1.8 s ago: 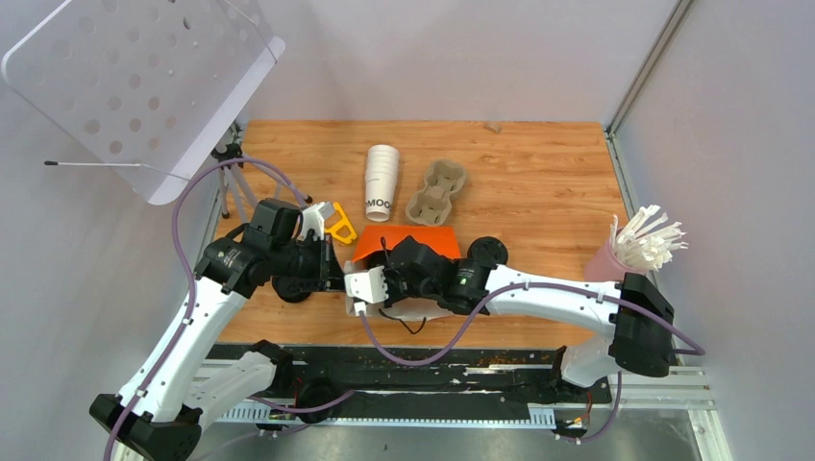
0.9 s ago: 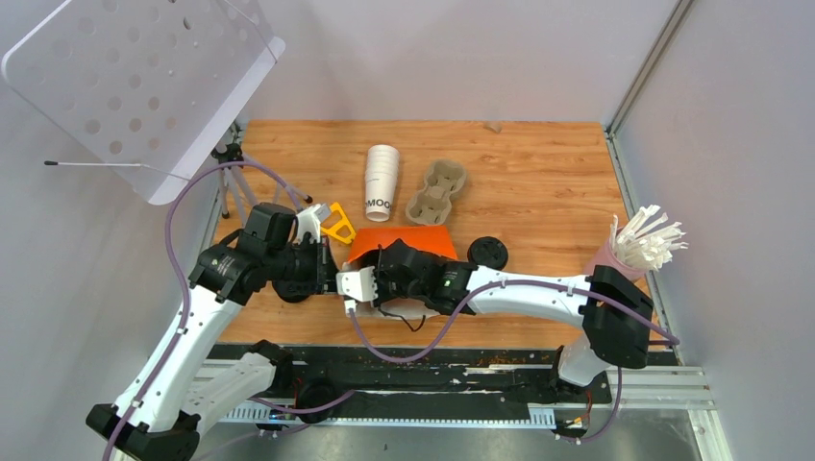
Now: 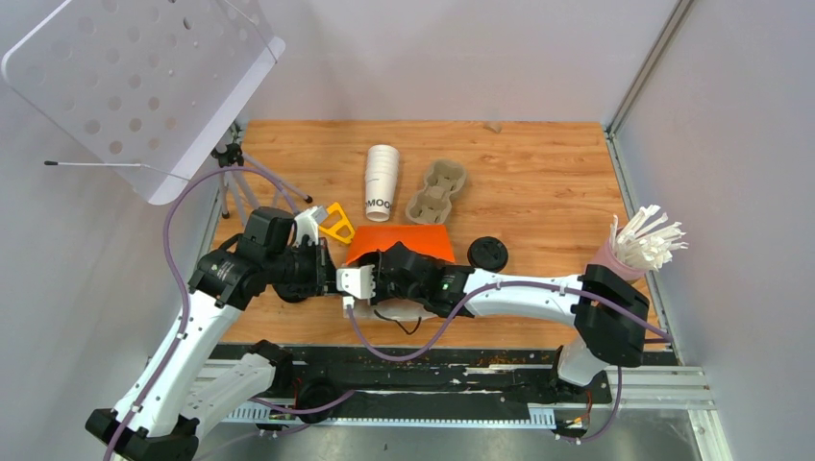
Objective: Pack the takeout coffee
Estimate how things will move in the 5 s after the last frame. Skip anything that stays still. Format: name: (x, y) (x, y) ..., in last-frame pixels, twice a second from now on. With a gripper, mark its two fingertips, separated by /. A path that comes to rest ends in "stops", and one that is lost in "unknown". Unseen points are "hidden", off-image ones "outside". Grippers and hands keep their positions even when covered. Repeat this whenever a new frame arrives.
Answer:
robot's left gripper: (350, 290)/(350, 290) (350, 290)/(350, 290) (352, 282)/(352, 282) (353, 278)/(353, 278) (351, 274)/(351, 274) (350, 268)/(350, 268) (350, 268)/(350, 268) (351, 265)/(351, 265) (348, 265)/(348, 265) stops
robot's right gripper: (373, 270)/(373, 268) (377, 270)/(377, 268) (385, 271)/(385, 269) (389, 280)/(390, 266) (395, 283)/(397, 267) (412, 283)/(418, 259) (429, 275)/(439, 248) (442, 191)/(467, 169) (479, 230)/(514, 220) (477, 248)/(509, 240) (471, 249)/(503, 241)

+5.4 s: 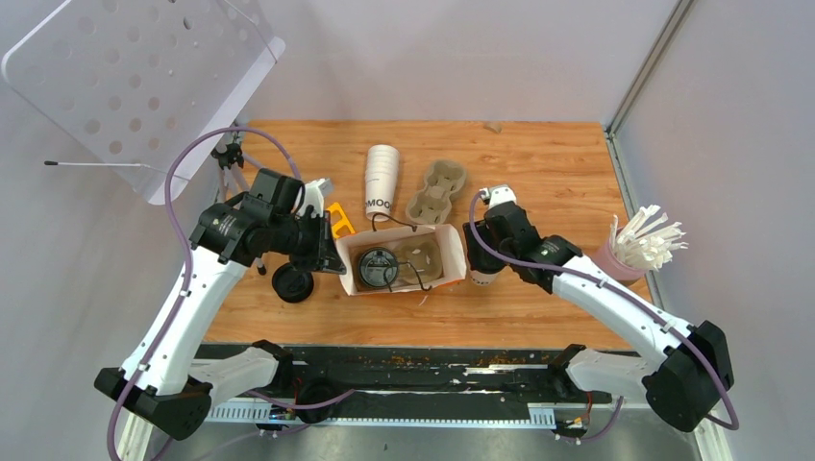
white coffee cup with black lid: (485, 261) (485, 261) (485, 261) (485, 261) (485, 261) (486, 262) (488, 263) (491, 267) (492, 267) (495, 242) (490, 202)
robot's right gripper: (472, 254)/(505, 246) (467, 251)/(500, 242) (470, 252)/(503, 243) (470, 252)/(503, 242) (472, 253)/(505, 244) (472, 254)/(501, 245) (476, 259)/(505, 249) (477, 263)/(509, 252) (478, 263)/(508, 252) (482, 246)/(511, 235) (496, 196)/(529, 182)

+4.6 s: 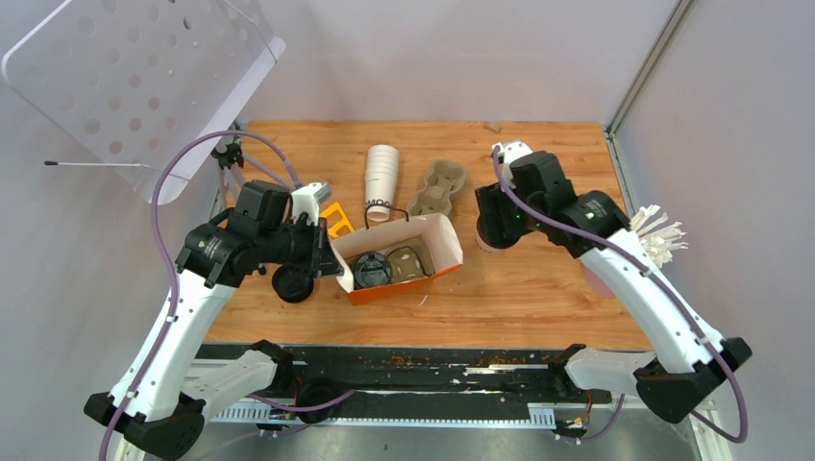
orange paper bag: (397, 259) (396, 256) (397, 256) (401, 253) (399, 258) (396, 271) (396, 273) (395, 266) (398, 264) (395, 269) (391, 280)
white coffee cup with black lid: (497, 232) (488, 190) (450, 211) (422, 245) (409, 264) hidden hidden (420, 265) (420, 261) (420, 269) (417, 278)
robot's left gripper: (343, 270)/(343, 270) (345, 265)/(345, 265) (345, 262)/(345, 262) (347, 254)/(347, 254) (332, 254)/(346, 256) (326, 263)/(341, 265) (339, 266)/(339, 266) (342, 262)/(342, 262) (346, 255)/(346, 255) (341, 254)/(346, 257) (324, 281)/(339, 286)
robot's right gripper: (485, 227)/(516, 215) (493, 193)/(525, 177) (460, 215)/(484, 194) (428, 256)/(446, 224) (406, 285)/(416, 246) (401, 300)/(408, 260) (410, 302)/(416, 262) (421, 291)/(427, 252) (421, 283)/(429, 245) (421, 294)/(426, 256) (416, 312)/(418, 274)

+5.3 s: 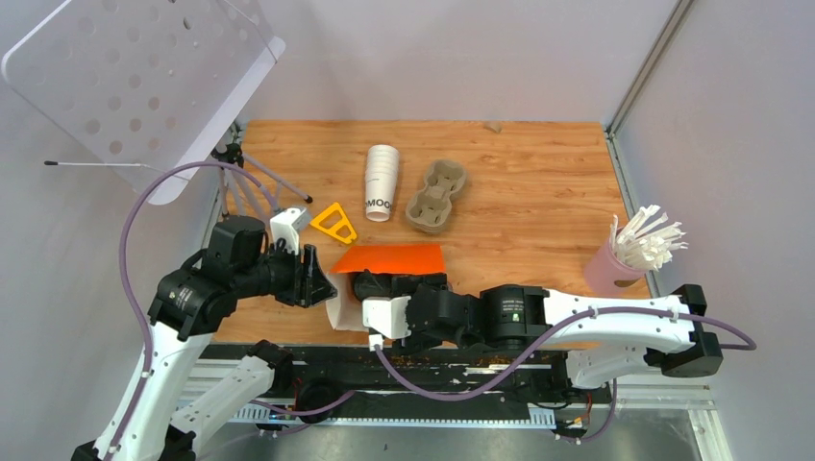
white coffee cup with black lid: (371, 276) (371, 276) (369, 275) (371, 272) (372, 270) (372, 269) (374, 265) stops
white coffee cup with black lid: (415, 285) (415, 285) (415, 284) (415, 280) (416, 278) (416, 277) (418, 272) (418, 269) stops
robot's left gripper: (323, 287)/(337, 291) (330, 286)/(337, 289) (336, 287)/(337, 288) (338, 283)/(338, 283) (338, 281)/(340, 283) (330, 292)/(341, 297) (337, 297)/(337, 297) (337, 298)/(337, 298) (341, 297)/(341, 297) stops
robot's right gripper: (412, 320)/(412, 283) (412, 314)/(413, 278) (412, 314)/(411, 280) (414, 305)/(417, 271) (413, 305)/(416, 272) (415, 306)/(419, 273) (416, 299)/(422, 267) (413, 285)/(421, 253) stops

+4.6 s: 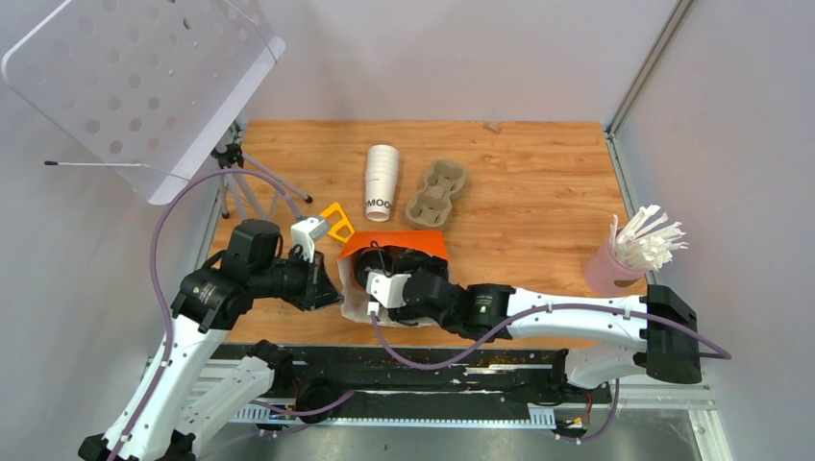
robot's left gripper: (344, 298)/(344, 298) (344, 297)/(344, 297) (345, 297)/(345, 297) (345, 297)/(345, 297) (343, 296)/(348, 298) (337, 292)/(350, 298) (343, 296)/(345, 297) (347, 297)/(347, 297) (349, 296)/(349, 296) (348, 295)/(349, 295) (325, 275)/(340, 279)

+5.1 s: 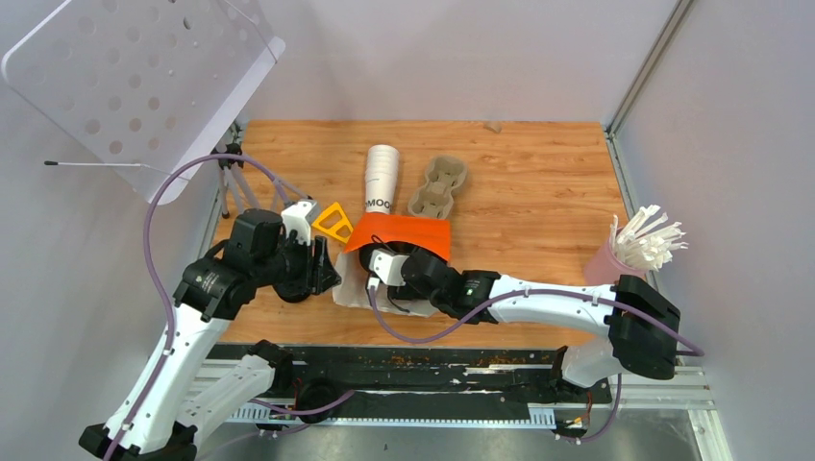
robot's left gripper: (324, 275)/(340, 279) (330, 278)/(345, 282) (344, 281)/(344, 281) (348, 282)/(348, 282) (350, 282)/(350, 282) (350, 282)/(350, 282) (351, 282)/(351, 282) (352, 280)/(352, 280) (356, 279)/(356, 279) (358, 276)/(358, 276) (359, 273)/(359, 273)

